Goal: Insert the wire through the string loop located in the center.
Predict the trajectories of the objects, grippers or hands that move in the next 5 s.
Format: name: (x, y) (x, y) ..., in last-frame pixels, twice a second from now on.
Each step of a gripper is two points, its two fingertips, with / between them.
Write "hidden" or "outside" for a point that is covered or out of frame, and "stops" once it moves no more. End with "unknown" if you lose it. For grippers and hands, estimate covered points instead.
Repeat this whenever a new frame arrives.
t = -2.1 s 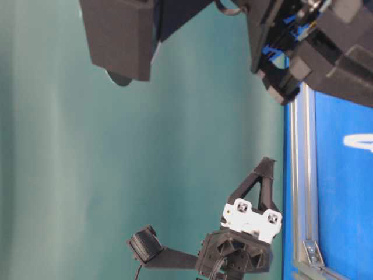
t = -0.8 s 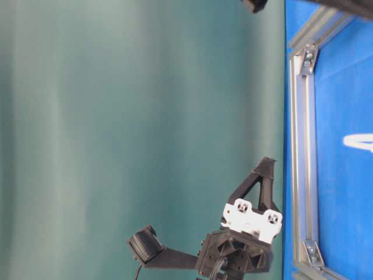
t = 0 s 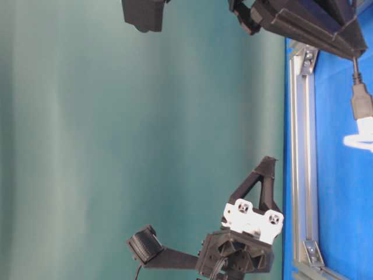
black wire with USB plug: (357, 78) (357, 78) (357, 78) (357, 78) (353, 81) (358, 108) (361, 129) stops
left gripper: (275, 159)/(272, 157) (275, 159)/(272, 157) (275, 159)/(272, 157) (275, 159)/(272, 157) (275, 159)/(272, 157) (275, 159)/(272, 157) (275, 159)/(272, 157) (277, 157)/(274, 156) (287, 163)/(280, 160) (290, 166)/(283, 162) (296, 169)/(288, 164)
right gripper: (356, 58)/(364, 52) (356, 58)/(364, 52) (355, 58)/(364, 52) (355, 58)/(363, 53) (352, 62)/(360, 56) (357, 99)/(366, 93) (361, 138)/(370, 132) stops

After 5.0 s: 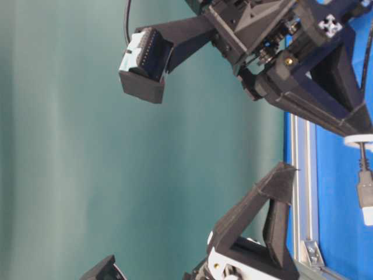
black wire with USB plug: (361, 129) (361, 129) (361, 129) (362, 129) (363, 129) (363, 129) (363, 129) (364, 129) (364, 129) (364, 129) (364, 151)
left gripper: (296, 169)/(288, 164) (301, 169)/(281, 164) (329, 177)/(301, 172) (365, 188)/(354, 183) (372, 185)/(367, 181) (372, 180)/(367, 176) (372, 177)/(367, 174) (372, 173)/(367, 173) stops
right gripper: (362, 138)/(371, 133) (362, 138)/(371, 133) (362, 138)/(371, 133) (362, 138)/(371, 133) (363, 138)/(371, 133) (363, 138)/(372, 132) (363, 138)/(372, 132) (363, 138)/(372, 132) (363, 137)/(372, 130) (357, 136)/(372, 123) (354, 135)/(372, 118)

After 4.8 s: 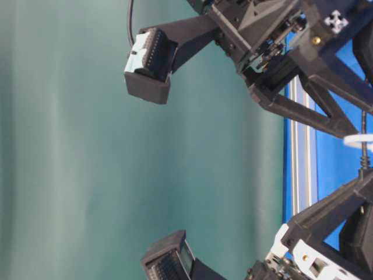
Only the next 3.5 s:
black wire with USB plug: (364, 129) (366, 186) (367, 242) hidden hidden hidden hidden hidden
right gripper: (354, 135)/(372, 118) (354, 134)/(372, 118) (354, 134)/(372, 118) (356, 134)/(372, 117) (357, 133)/(372, 116) (359, 132)/(372, 115) (348, 130)/(371, 113) (327, 125)/(368, 110)

